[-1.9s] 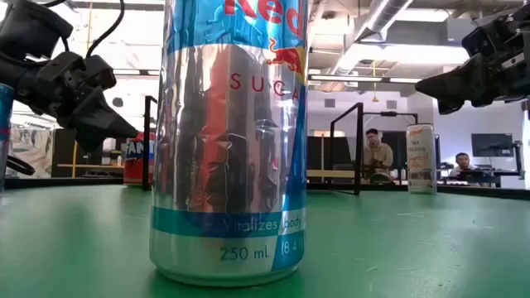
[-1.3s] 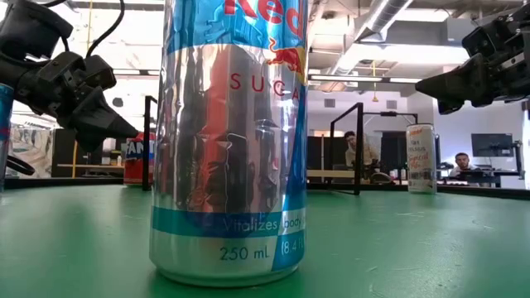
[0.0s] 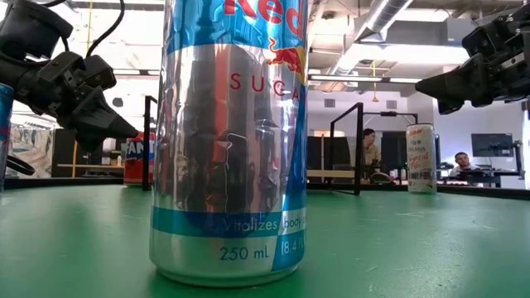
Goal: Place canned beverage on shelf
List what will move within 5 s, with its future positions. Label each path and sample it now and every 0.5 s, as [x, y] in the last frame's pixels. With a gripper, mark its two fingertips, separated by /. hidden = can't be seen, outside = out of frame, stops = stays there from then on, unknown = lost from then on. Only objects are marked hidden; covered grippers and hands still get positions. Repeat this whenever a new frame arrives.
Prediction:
robot's left gripper: [134, 131]/[134, 131] [134, 131]/[134, 131] [140, 117]/[140, 117] [145, 56]/[145, 56] [147, 82]/[147, 82] [173, 76]/[173, 76] [188, 71]/[185, 65] [192, 73]/[190, 65] [196, 87]/[193, 80] stops
robot's right gripper: [417, 92]/[415, 93] [417, 92]/[415, 93] [416, 88]/[414, 89] outside outside outside outside outside/[450, 17] outside outside outside

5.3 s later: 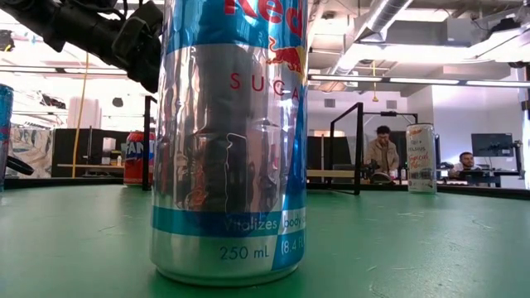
red Coca-Cola can: hidden hidden hidden hidden [395, 51] [329, 81] [308, 110] [307, 118] [305, 126] [306, 131] [308, 132]
robot's right gripper: outside outside outside outside [375, 30]/[400, 56] [321, 72]/[336, 84] [306, 103]/[310, 104] [308, 119]/[310, 120] stops

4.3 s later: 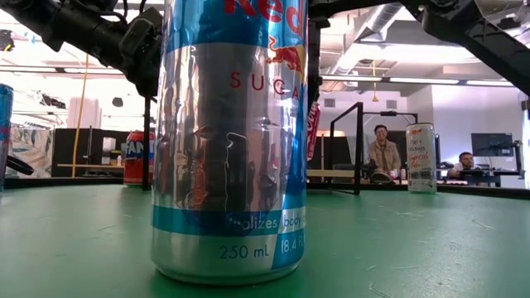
red Coca-Cola can: [305, 131] [307, 131] [309, 132] [311, 133] [307, 134] [307, 138] stops
robot's right gripper: [309, 119]/[311, 121] [308, 119]/[310, 122] [308, 119]/[311, 123] [310, 120]/[315, 124] [303, 120]/[303, 122] [309, 129]/[311, 131] [313, 128]/[315, 130] [317, 98]/[320, 102] [305, 83]/[305, 90] [314, 107]/[314, 107] [309, 110]/[309, 110]

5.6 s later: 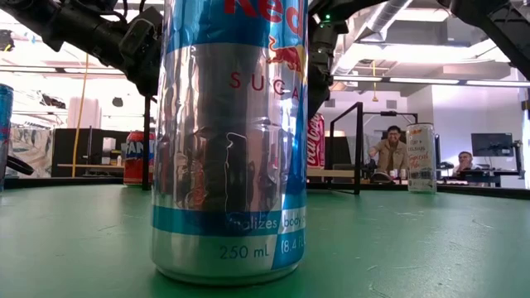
robot's left gripper: [193, 93]/[194, 84] [193, 93]/[194, 84] [193, 93]/[194, 84] [193, 93]/[194, 83] [193, 93]/[194, 83] [196, 84]/[197, 71] [133, 57]/[122, 35] [120, 57]/[115, 43] [193, 36]/[176, 7] [261, 34]/[259, 7] [294, 38]/[295, 13]
robot's right gripper: [311, 117]/[311, 117] [317, 121]/[317, 121] [316, 123]/[316, 123] [313, 123]/[313, 123] [314, 123]/[314, 123] [311, 105]/[311, 105] [319, 20]/[319, 20] outside outside outside outside

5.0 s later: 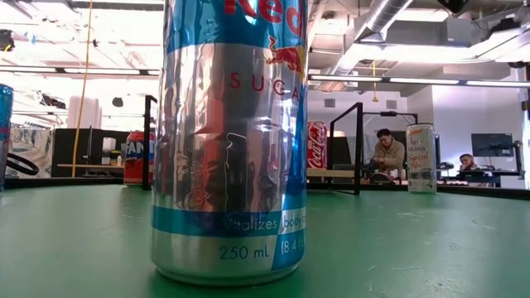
robot's left gripper: [294, 38]/[295, 13] [270, 73]/[268, 58] [268, 74]/[270, 62] [265, 66]/[270, 47] [161, 57]/[147, 28] [102, 72]/[95, 65] [130, 88]/[132, 82] [146, 116]/[138, 117] [150, 125]/[141, 128] [148, 137]/[140, 138] [139, 138]/[133, 137]
robot's right gripper: outside outside outside outside outside outside outside [399, 8]/[398, 10] [403, 27]/[403, 28] stops

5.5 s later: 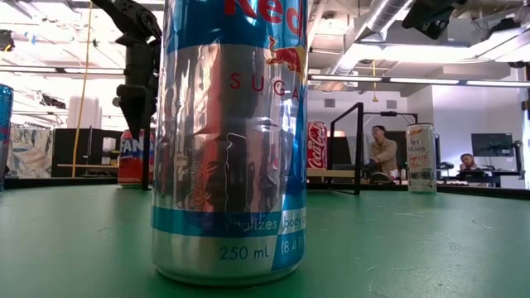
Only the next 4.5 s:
orange Fanta can: [136, 158] [114, 142] [118, 124] [117, 112] [121, 95] [146, 66] hidden hidden hidden hidden
robot's left gripper: [132, 138]/[128, 134] [121, 121]/[118, 117] [123, 103]/[120, 98] [116, 90]/[113, 83] [126, 78]/[120, 65] [158, 44]/[149, 25] [222, 18]/[216, 2] [250, 47]/[249, 40] [251, 82]/[252, 79] [242, 105]/[241, 104]
robot's right gripper: [404, 27]/[404, 28] [404, 26]/[403, 28] [404, 26]/[403, 28] [403, 25]/[403, 27] [400, 22]/[400, 24] [401, 22]/[400, 24] [401, 23]/[400, 24] [401, 23]/[400, 24] [400, 22]/[399, 24] [392, 14]/[391, 16]

